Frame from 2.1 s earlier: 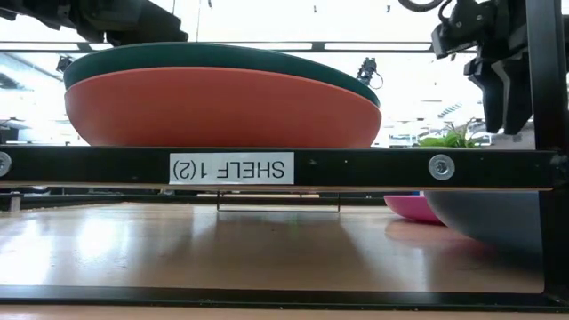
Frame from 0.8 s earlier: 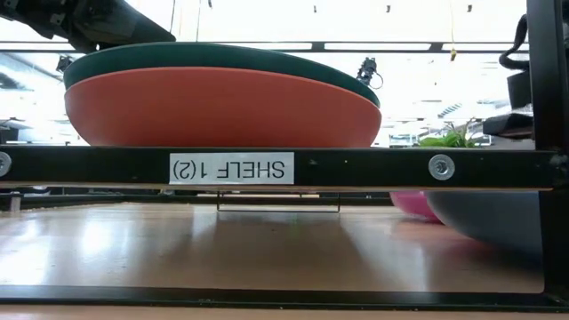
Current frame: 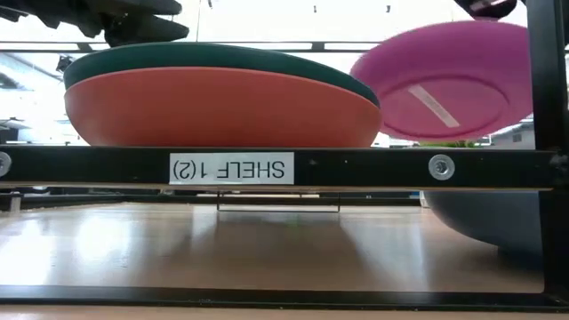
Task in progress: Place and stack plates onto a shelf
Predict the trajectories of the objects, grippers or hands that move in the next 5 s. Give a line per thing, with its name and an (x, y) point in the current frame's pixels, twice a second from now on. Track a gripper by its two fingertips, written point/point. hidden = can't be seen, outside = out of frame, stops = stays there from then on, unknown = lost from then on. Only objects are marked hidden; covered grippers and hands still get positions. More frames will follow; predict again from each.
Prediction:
pink plate: (449, 81) (406, 51) (325, 22) (262, 39) (225, 61) (225, 71) (232, 73) (245, 72) stops
grey-blue plate: (529, 204) (529, 204) (529, 204) (529, 204) (529, 204) (529, 204) (529, 204) (529, 204) (537, 196) (560, 175) (459, 45)
deep orange plate: (223, 110) (223, 110) (223, 110) (223, 110) (221, 109) (223, 110) (230, 112) (244, 111) stops
dark green plate: (222, 89) (222, 89) (222, 89) (222, 89) (220, 88) (222, 89) (229, 91) (243, 90) stops
robot's left gripper: (186, 28)/(178, 7) (152, 20)/outside (129, 18)/outside (141, 43)/(125, 18) (115, 67)/(92, 38) (92, 146)/(69, 132) (125, 155)/(108, 145) (127, 151)/(108, 141) (73, 163)/(37, 145) (87, 83)/(44, 50) (140, 50)/(110, 25)
robot's right gripper: (550, 58)/(550, 58) (538, 28)/(537, 28) (481, 5)/(479, 5) (410, 58)/(409, 58) (387, 68)/(359, 63) (388, 117)/(363, 110) (436, 85)/(411, 82) (500, 178)/(473, 177) (519, 205)/(493, 206) (513, 171)/(512, 171) (422, 75)/(422, 75)

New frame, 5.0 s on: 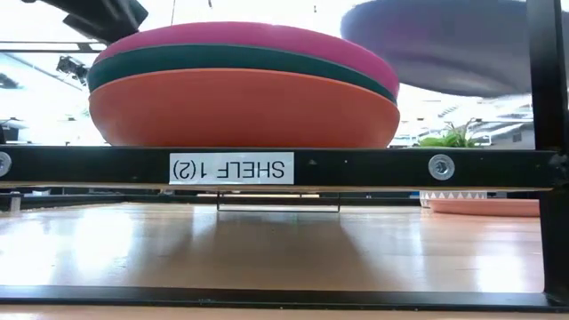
grey-blue plate: (459, 45) (324, 36) (251, 56) (244, 50) stops
flat salmon plate: (493, 207) (493, 207) (493, 207) (493, 207) (493, 207) (493, 201) (493, 187) (493, 172) (475, 130) (422, 62) (356, 55)
robot's left gripper: (140, 50)/(110, 25) (178, 3)/outside outside outside outside outside outside outside outside outside outside
robot's right gripper: (422, 75)/(422, 75) (316, 79)/(316, 79) (275, 91)/(275, 95) (339, 45)/(333, 57) (452, 106)/(440, 112) (479, 179)/(476, 174) (477, 209)/(476, 205) (474, 205)/(474, 205) (508, 131)/(507, 131) (514, 40)/(512, 40) (404, 74)/(403, 74)

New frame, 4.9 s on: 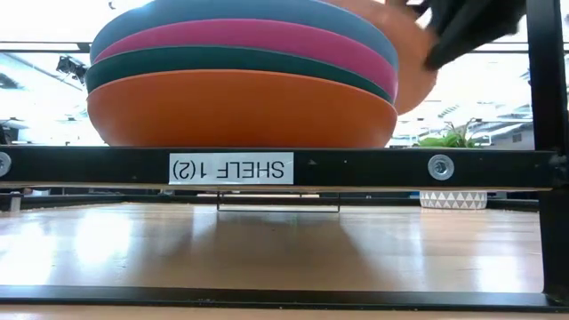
robot's left gripper: outside outside outside outside (122, 16)/outside (119, 46)/(103, 33) (109, 43)/(107, 41) (106, 50)/(105, 49) (108, 45)/(108, 45) stops
robot's right gripper: (432, 62)/(430, 62) (322, 116)/(321, 116) (308, 123)/(298, 121) (346, 74)/(338, 78) (383, 69)/(377, 74) (409, 64)/(406, 70) (415, 77)/(413, 83) (418, 70)/(417, 76) stops

